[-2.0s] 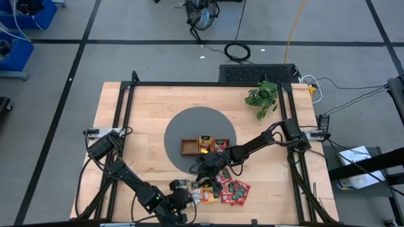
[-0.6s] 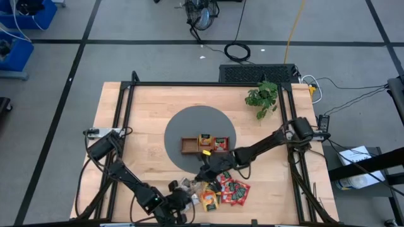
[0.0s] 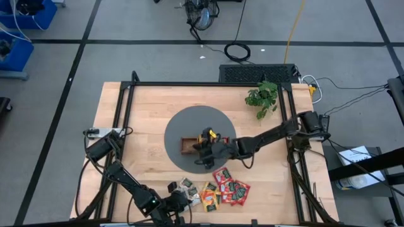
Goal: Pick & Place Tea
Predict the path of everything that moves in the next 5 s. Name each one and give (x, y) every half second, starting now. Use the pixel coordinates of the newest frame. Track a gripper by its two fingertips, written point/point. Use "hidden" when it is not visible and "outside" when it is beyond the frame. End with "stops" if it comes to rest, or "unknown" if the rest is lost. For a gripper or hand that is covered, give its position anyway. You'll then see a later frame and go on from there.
beige tea bag: (194, 159) (193, 154) (191, 150) (188, 147) (189, 147) (189, 145) (189, 144) stops
robot's left gripper: (192, 202)/(192, 203) (189, 208)/(189, 209) (180, 211)/(180, 213) (181, 210)/(181, 211) (180, 209)/(181, 211) (180, 209)/(181, 211) (181, 209)/(181, 210) (180, 207)/(180, 209) (182, 206)/(182, 208) stops
robot's right gripper: (193, 145)/(193, 145) (192, 137)/(192, 137) (193, 137)/(193, 137) (192, 136)/(192, 136) (190, 139)/(190, 139) (191, 140)/(190, 139) (187, 135)/(187, 129) (188, 149)/(188, 146) (190, 152)/(190, 152) (184, 145)/(184, 145) (184, 136)/(184, 136)

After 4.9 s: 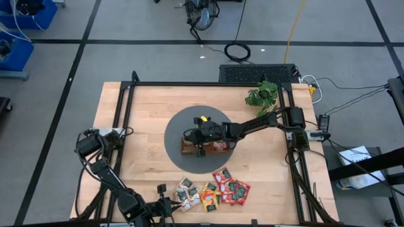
robot's left gripper: (182, 204)/(182, 206) (182, 204)/(182, 206) (190, 200)/(190, 202) (212, 188)/(212, 190) (216, 196)/(216, 198) (223, 202)/(223, 204) (229, 201)/(228, 203) (232, 206)/(232, 208) (232, 202)/(231, 204) (231, 200)/(231, 202) (233, 197)/(233, 199)
robot's right gripper: (184, 137)/(184, 137) (185, 138)/(185, 138) (228, 165)/(228, 165) (242, 173)/(242, 173) (238, 191)/(237, 189) (238, 190)/(236, 186) (242, 188)/(241, 183) (246, 197)/(245, 193) (246, 198)/(246, 194) (245, 197)/(245, 193) (242, 195)/(242, 190)

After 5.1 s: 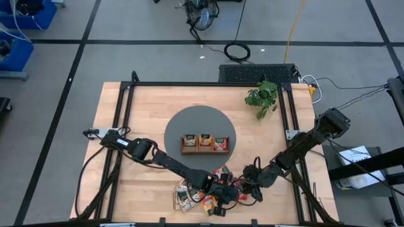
red tea bag: (239, 191) (239, 190) (241, 190) (239, 187) (237, 177) (218, 163) (200, 147) (191, 137) (191, 138) (197, 139) (205, 139)
red tea bag: (239, 187) (239, 187) (239, 187) (239, 185) (241, 182) stops
robot's left gripper: (233, 197)/(233, 199) (233, 198)/(233, 199) (233, 203)/(232, 205) (215, 202)/(215, 204) (195, 194)/(195, 195) (183, 181)/(184, 182) (191, 168)/(191, 168) stops
robot's right gripper: (241, 194)/(241, 189) (241, 191)/(241, 187) (241, 188)/(241, 188) (242, 186)/(242, 186) (242, 179)/(242, 179) (234, 161)/(234, 161) (224, 142)/(224, 142) (221, 134)/(221, 134) (219, 137)/(219, 137) stops

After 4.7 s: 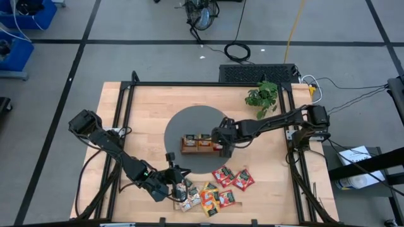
red tea bag: (201, 139) (208, 139) (217, 140) (222, 142) stops
yellow tea bag: (210, 207) (210, 207) (210, 207) (210, 207) (210, 207) (210, 207) (210, 207) (210, 207) (210, 207) (204, 196) (200, 187)
yellow tea bag: (210, 189) (210, 189) (210, 189) (210, 189) (210, 189) (210, 189) (210, 189) (210, 189) (210, 189) (207, 183) (203, 176)
yellow tea bag: (210, 196) (210, 196) (210, 196) (210, 196) (210, 196) (210, 196) (210, 196) (210, 196) (210, 196) (208, 191) (206, 187)
robot's left gripper: (192, 170)/(192, 171) (193, 167)/(193, 168) (193, 167)/(194, 168) (193, 166)/(194, 168) (196, 165)/(196, 166) (198, 177)/(198, 178) (202, 194)/(202, 195) (203, 198)/(202, 199) (205, 194)/(205, 195) (204, 196)/(204, 197) (201, 193)/(201, 194)
robot's right gripper: (219, 139)/(219, 139) (222, 140)/(222, 139) (220, 141)/(221, 135) (224, 149)/(224, 143) (231, 160)/(231, 160) (231, 162)/(231, 161) (221, 190)/(221, 190) (221, 204)/(221, 204) (216, 209)/(216, 209) (209, 195)/(209, 195) (211, 188)/(211, 188)

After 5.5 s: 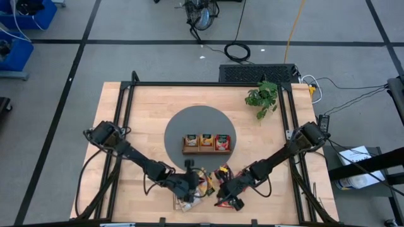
yellow tea bag: (202, 187) (202, 187) (203, 185) (203, 184) (203, 183) (203, 182) (203, 181) (203, 178) (202, 174) (201, 172) (202, 170)
robot's left gripper: (205, 180)/(205, 181) (204, 184)/(204, 185) (201, 184)/(201, 185) (199, 187)/(199, 188) (200, 188)/(200, 189) (200, 188)/(200, 189) stops
robot's right gripper: (216, 197)/(216, 197) (215, 190)/(215, 190) (214, 184)/(214, 184) (212, 181)/(212, 181) (212, 182)/(212, 182) (209, 179)/(209, 178) (205, 172)/(205, 166) (207, 173)/(206, 168) (206, 178)/(204, 173) (205, 179)/(204, 174) (201, 177)/(200, 172)

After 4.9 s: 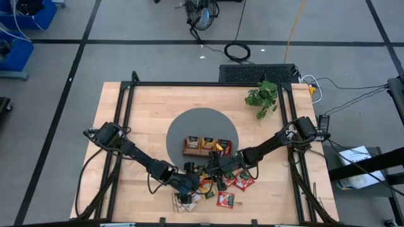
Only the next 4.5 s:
yellow tea bag: (201, 170) (205, 170) (209, 170) (214, 157) (211, 149) (210, 146) (208, 144) stops
robot's left gripper: (200, 185)/(200, 186) (201, 184)/(201, 185) (200, 190)/(200, 191) (196, 195)/(196, 196) (196, 193)/(196, 194) (197, 190)/(197, 191) (198, 189)/(198, 191) (198, 189)/(198, 190) (198, 186)/(198, 187) (199, 183)/(199, 184)
robot's right gripper: (202, 179)/(201, 173) (201, 174)/(201, 173) (204, 172)/(204, 172) (211, 155)/(211, 155) (210, 148)/(210, 148) (213, 145)/(213, 145) stops

